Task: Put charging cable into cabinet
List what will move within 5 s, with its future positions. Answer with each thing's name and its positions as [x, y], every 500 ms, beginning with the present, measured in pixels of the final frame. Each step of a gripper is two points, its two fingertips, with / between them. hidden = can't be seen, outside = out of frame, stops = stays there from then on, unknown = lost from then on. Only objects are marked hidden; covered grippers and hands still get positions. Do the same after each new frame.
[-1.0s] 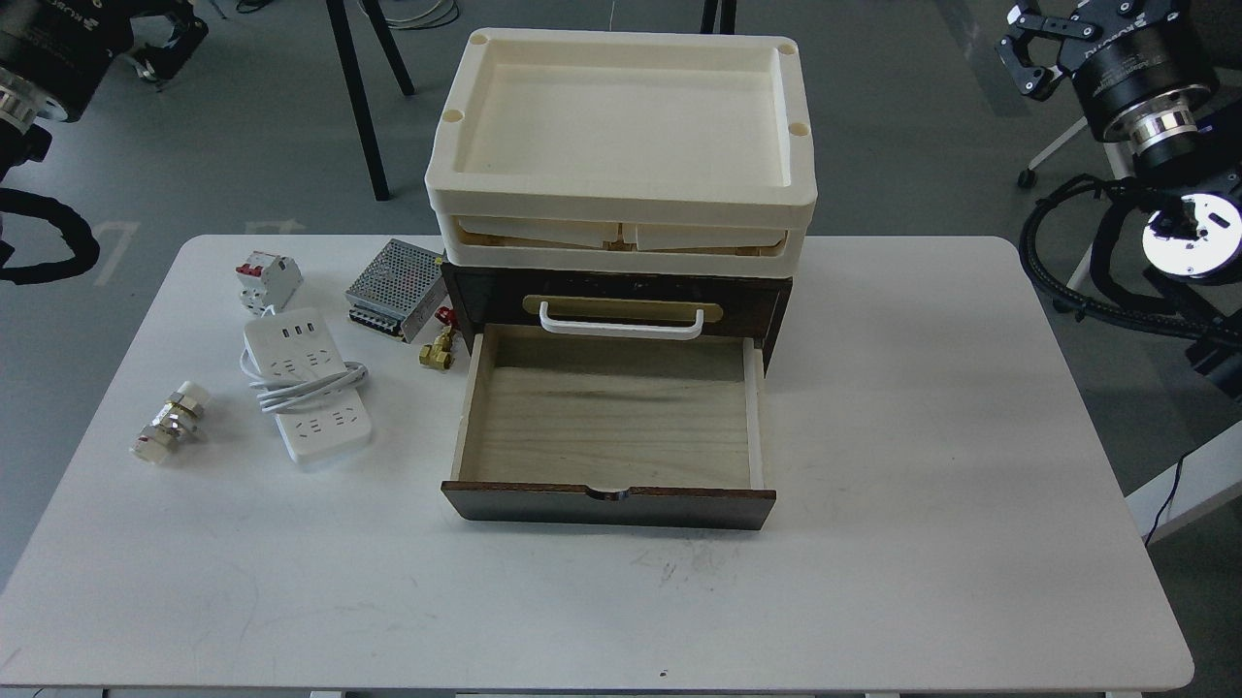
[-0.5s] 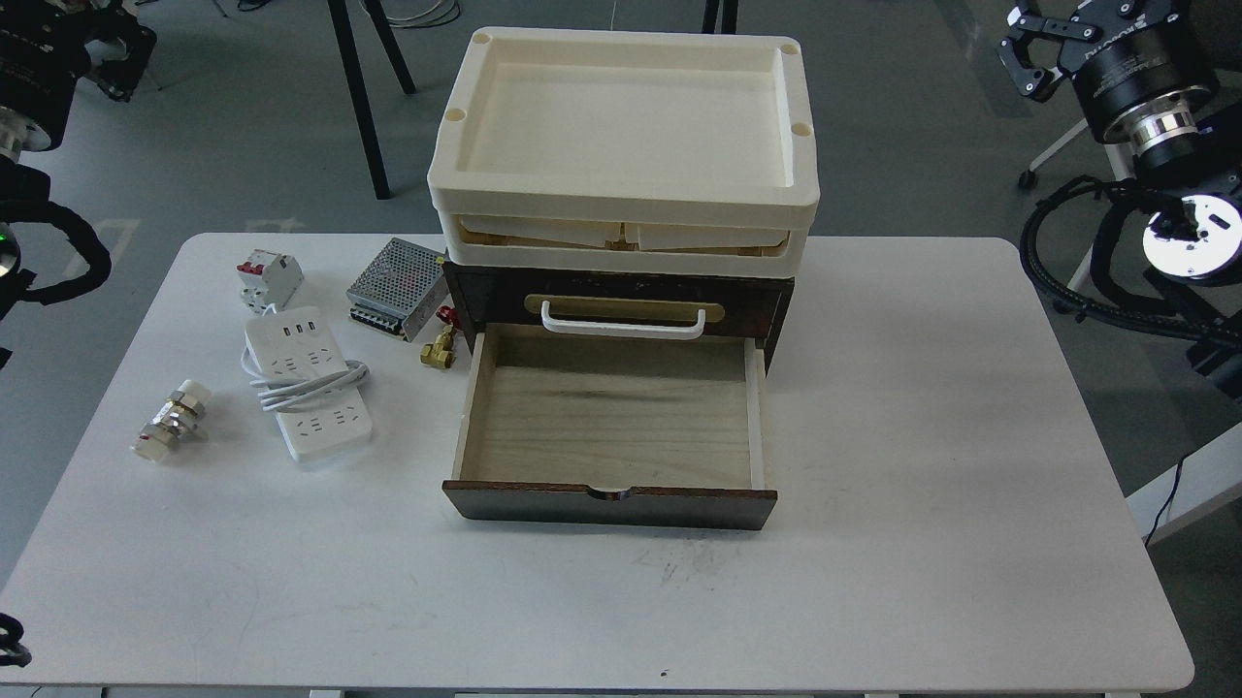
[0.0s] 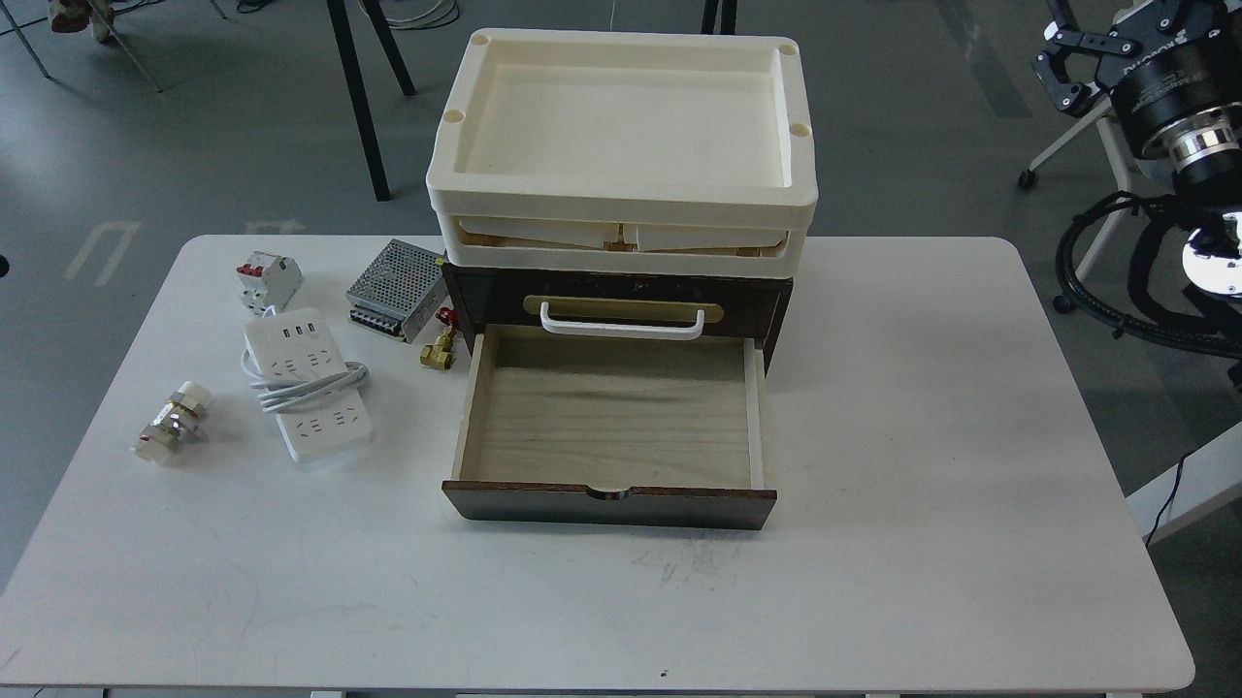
white power strip with coiled cable: [307, 384] [307, 384] [307, 384] [307, 384] [307, 384] [322, 378] [480, 379] [637, 380] [591, 392] [574, 396] [571, 399]
robot's left gripper: outside [371, 350]/[322, 310] [370, 353]/[320, 300] [358, 381]/[321, 346] [330, 390]/[314, 373] [332, 366]/[332, 366] [413, 334]/[413, 334] [630, 347]/[630, 347] [574, 341]/[574, 341] [573, 374]/[573, 374] [570, 367]/[526, 365]
robot's right gripper: outside/[1072, 2] outside/[1158, 89] outside/[1140, 120] outside/[1139, 136] outside/[1140, 141] outside/[1142, 140] outside/[1148, 142] outside/[1147, 154] outside/[1143, 162] outside/[1142, 171] outside/[1142, 174]

